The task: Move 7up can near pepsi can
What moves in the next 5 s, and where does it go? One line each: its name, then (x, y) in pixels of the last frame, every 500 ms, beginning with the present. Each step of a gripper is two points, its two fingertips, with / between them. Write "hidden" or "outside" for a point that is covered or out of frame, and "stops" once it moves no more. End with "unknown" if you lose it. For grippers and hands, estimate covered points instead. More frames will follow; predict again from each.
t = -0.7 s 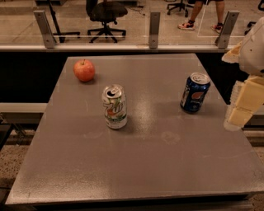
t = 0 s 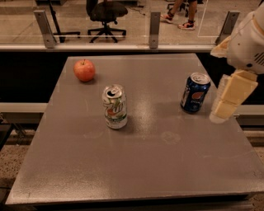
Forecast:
white and green 7up can: (115, 107) (115, 107) (115, 107) (115, 107) (115, 107) (115, 107) (115, 107) (118, 104) (129, 97) (142, 88) (154, 84)
robot gripper with yellow fingers: (216, 119)/(213, 54) (189, 110)/(190, 49) (163, 108)/(166, 52) (141, 110)/(146, 58) (127, 114)/(134, 63) (115, 122)/(121, 69) (110, 119)/(115, 81) (111, 111)/(116, 87) (122, 103)/(126, 79) (135, 94)/(139, 71) (147, 88)/(151, 67)

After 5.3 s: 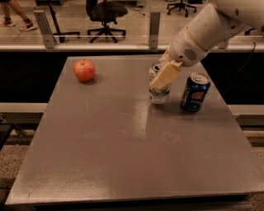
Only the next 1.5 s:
white and green 7up can: (160, 83) (165, 82) (168, 84) (168, 85)
robot gripper with yellow fingers: (153, 86)/(157, 66) (159, 86)/(163, 66) (162, 87)/(165, 67) (162, 89)/(166, 69)

